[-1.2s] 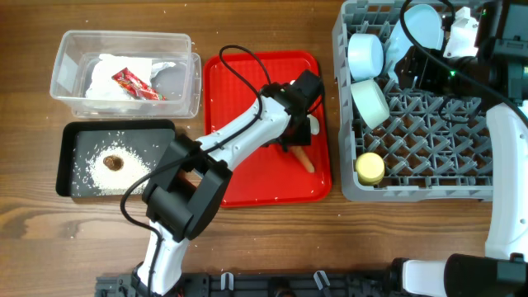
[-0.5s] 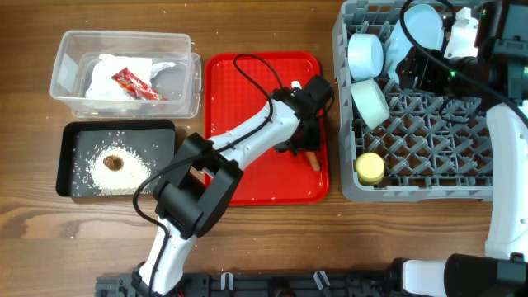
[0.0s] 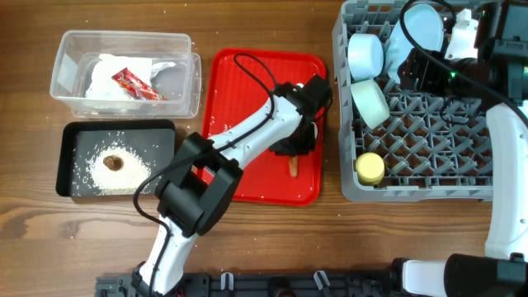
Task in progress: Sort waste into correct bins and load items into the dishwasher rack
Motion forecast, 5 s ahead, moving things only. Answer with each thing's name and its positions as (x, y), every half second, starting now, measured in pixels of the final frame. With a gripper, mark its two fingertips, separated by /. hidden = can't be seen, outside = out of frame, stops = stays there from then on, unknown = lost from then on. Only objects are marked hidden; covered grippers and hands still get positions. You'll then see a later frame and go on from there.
orange carrot: (293, 147) (290, 145) (256, 119) (132, 122) (113, 139) (122, 154) stops
white plastic spoon: (309, 109) (309, 109) (308, 109) (308, 109) (308, 109) (308, 109) (308, 109) (307, 110) (306, 117) (300, 121) (293, 122)
brown food lump: (113, 163) (113, 163) (113, 163) (113, 163) (110, 167) (106, 171) hidden hidden hidden hidden hidden
robot's left gripper: (287, 152)/(298, 153) (284, 146)/(295, 147) (269, 125)/(272, 125) (100, 110)/(102, 107) (124, 166)/(129, 145) (106, 144)/(126, 108) (188, 109)/(228, 98) (170, 121)/(206, 103) stops
robot's right gripper: (399, 70)/(439, 79) (400, 71)/(441, 80) (402, 71)/(446, 80) (403, 68)/(448, 77) (403, 67)/(448, 75) (349, 47)/(391, 44) (289, 94)/(320, 88) (297, 113)/(320, 109) (308, 123)/(313, 121) (306, 124)/(307, 123) (289, 108)/(308, 105)

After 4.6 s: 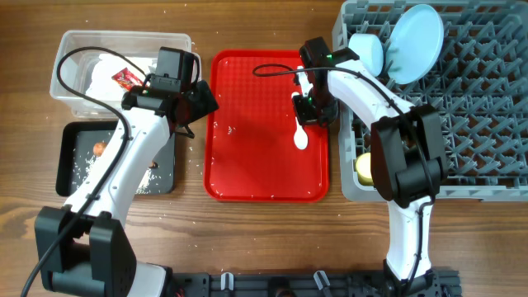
white plastic spoon: (299, 122) (292, 122) (292, 124) (310, 111) (369, 118) (403, 134) (390, 134) stops
robot's left gripper: (169, 118)/(206, 100) (169, 118)/(206, 100) (169, 118)/(206, 100) (169, 118)/(206, 100) (169, 118)/(206, 100) (169, 118)/(206, 100) (169, 118)/(206, 100) (169, 118)/(206, 100) (169, 118)/(206, 100) (169, 119)/(206, 101) (131, 156)/(163, 138)
robot's right gripper: (306, 124)/(307, 123) (284, 110)/(299, 108) (292, 119)/(298, 119) (301, 116)/(305, 116) (423, 108)/(428, 109) (399, 114)/(440, 119) (418, 100)/(477, 102) (379, 134)/(432, 120) (361, 158)/(406, 147) stops

